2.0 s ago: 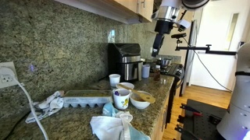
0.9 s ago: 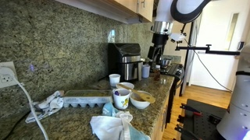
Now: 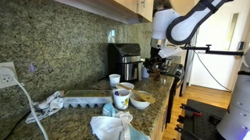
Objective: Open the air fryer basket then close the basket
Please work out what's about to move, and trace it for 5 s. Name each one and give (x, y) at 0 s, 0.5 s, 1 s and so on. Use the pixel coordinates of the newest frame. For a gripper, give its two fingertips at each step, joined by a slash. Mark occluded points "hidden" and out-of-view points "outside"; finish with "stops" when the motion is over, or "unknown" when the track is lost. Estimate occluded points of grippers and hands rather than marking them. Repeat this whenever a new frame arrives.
gripper: (158, 69)/(148, 72) (156, 73)/(146, 76) (156, 78)/(147, 81) (153, 75)/(144, 76) (151, 73)/(142, 75) (151, 74)/(142, 76) (150, 76)/(140, 77) (146, 76)/(138, 77) (143, 80)/(134, 82) (141, 83)/(134, 85) (141, 82)/(134, 83)

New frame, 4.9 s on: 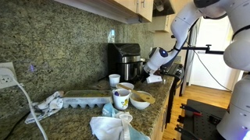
gripper: (141, 83)/(134, 84) (140, 80)/(132, 81) (140, 77)/(133, 78) (141, 76)/(134, 77) (143, 75)/(135, 76) (143, 76)/(136, 77) (141, 76)/(137, 77) (141, 77)/(137, 77) (142, 78)/(139, 78) (145, 79)/(141, 80) (146, 79)/(142, 80)

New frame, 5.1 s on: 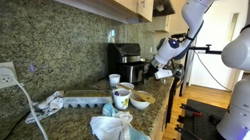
gripper: (146, 79)/(143, 80) (147, 80)/(144, 80) (148, 80)/(144, 81) (149, 81)/(145, 81) (149, 81)/(145, 81) (149, 81)/(145, 82) (148, 81)/(145, 82) (148, 82)/(144, 82) (146, 84)/(143, 85) (143, 85)/(140, 86) (143, 85)/(140, 86)

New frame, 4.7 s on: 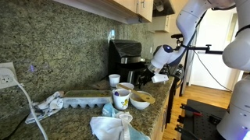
air fryer basket: (131, 75) (131, 75) (131, 75) (130, 74) (129, 73) (129, 72) (127, 71) stops
gripper: (143, 85)/(140, 86) (143, 85)/(140, 85) (143, 84)/(139, 85) (143, 82)/(139, 83) (140, 78)/(137, 78) (140, 77)/(136, 78) (137, 77)/(134, 77) (135, 76)/(132, 76) (135, 75)/(131, 76) (137, 73)/(129, 73) (137, 75)/(129, 75)

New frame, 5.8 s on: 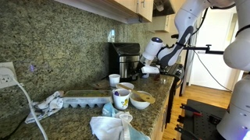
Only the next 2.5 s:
gripper: (139, 78)/(131, 78) (140, 77)/(131, 78) (141, 77)/(131, 77) (141, 75)/(132, 75) (141, 72)/(132, 73) (141, 71)/(132, 72)

